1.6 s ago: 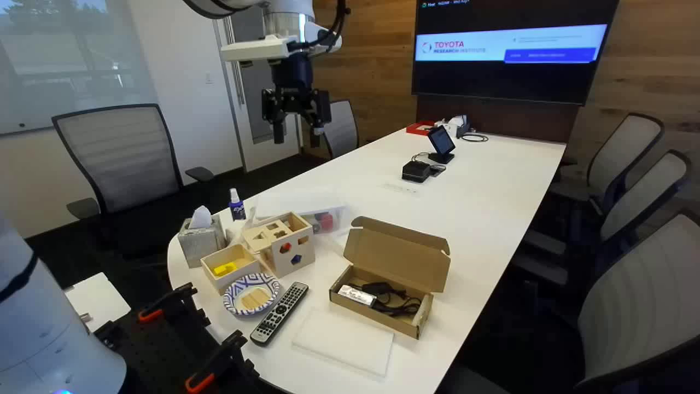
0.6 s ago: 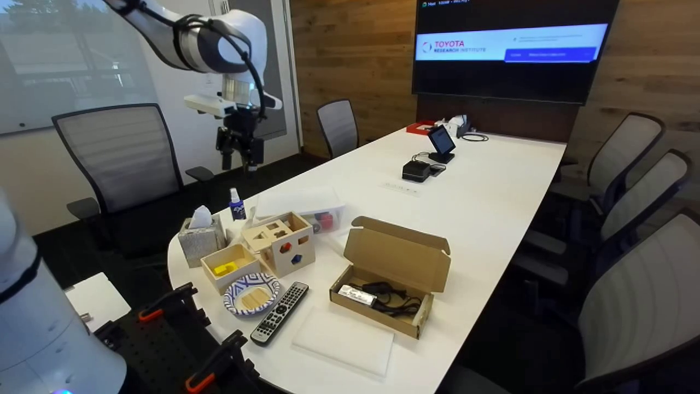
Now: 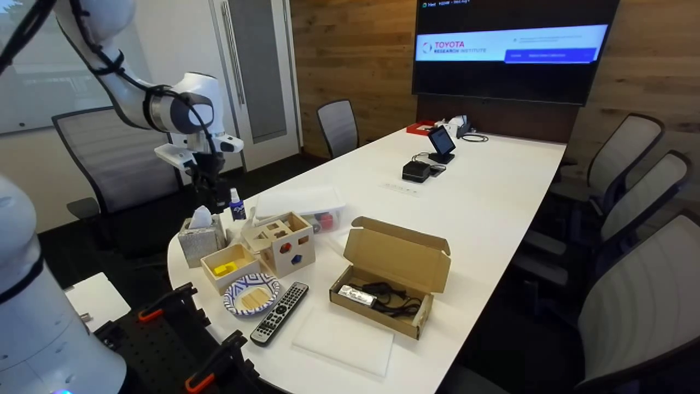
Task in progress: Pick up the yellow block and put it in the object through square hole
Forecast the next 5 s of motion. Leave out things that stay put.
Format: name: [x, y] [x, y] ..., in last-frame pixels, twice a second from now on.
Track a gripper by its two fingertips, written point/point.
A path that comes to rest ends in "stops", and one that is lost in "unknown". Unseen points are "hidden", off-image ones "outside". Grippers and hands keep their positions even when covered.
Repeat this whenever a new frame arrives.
gripper: [220, 212]/[204, 202] [219, 232]/[207, 219] [222, 244]/[212, 229] [219, 255]/[211, 239] [217, 264]/[210, 248] [222, 267]/[216, 251] [222, 270]/[217, 255] [223, 275]/[218, 260] [224, 276]/[220, 265] [223, 275]/[221, 269] [227, 270]/[225, 265]

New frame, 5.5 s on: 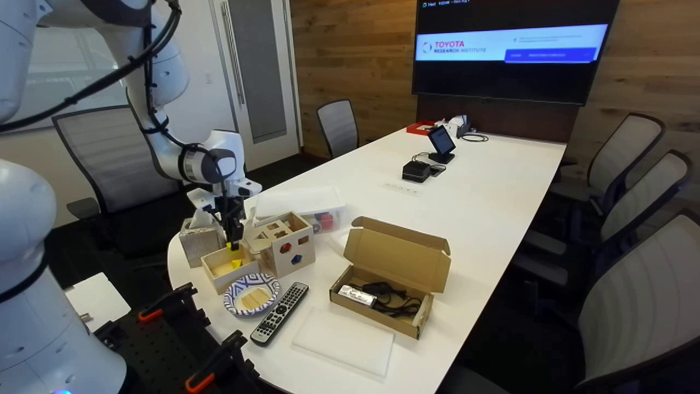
yellow block: [233, 245] [249, 234] [265, 225] [271, 222] [276, 220] [277, 219] [275, 219] [275, 220] stops
gripper: [236, 249]/[232, 245] [255, 232]/[250, 229] [269, 225]/[263, 222] [275, 221]/[269, 218] [279, 220]/[273, 217] [281, 218]/[275, 216] [278, 220]/[272, 216] [279, 221]/[273, 217] [279, 221]/[274, 218] stops

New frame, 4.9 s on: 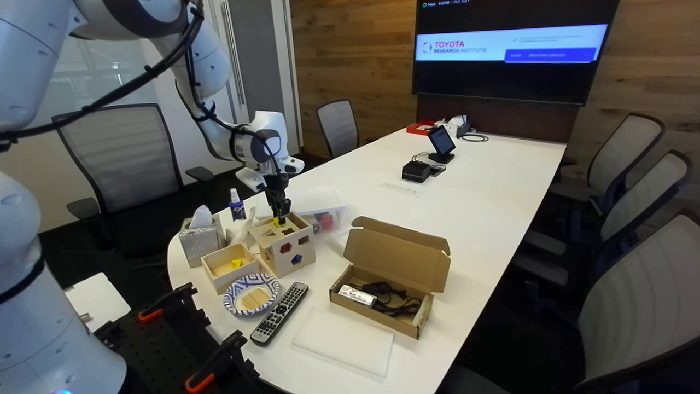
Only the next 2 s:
gripper: [283, 223]/[278, 219] [286, 222]/[277, 216] [287, 218]/[274, 209] [285, 204]/[273, 195] [288, 194]/[275, 185]

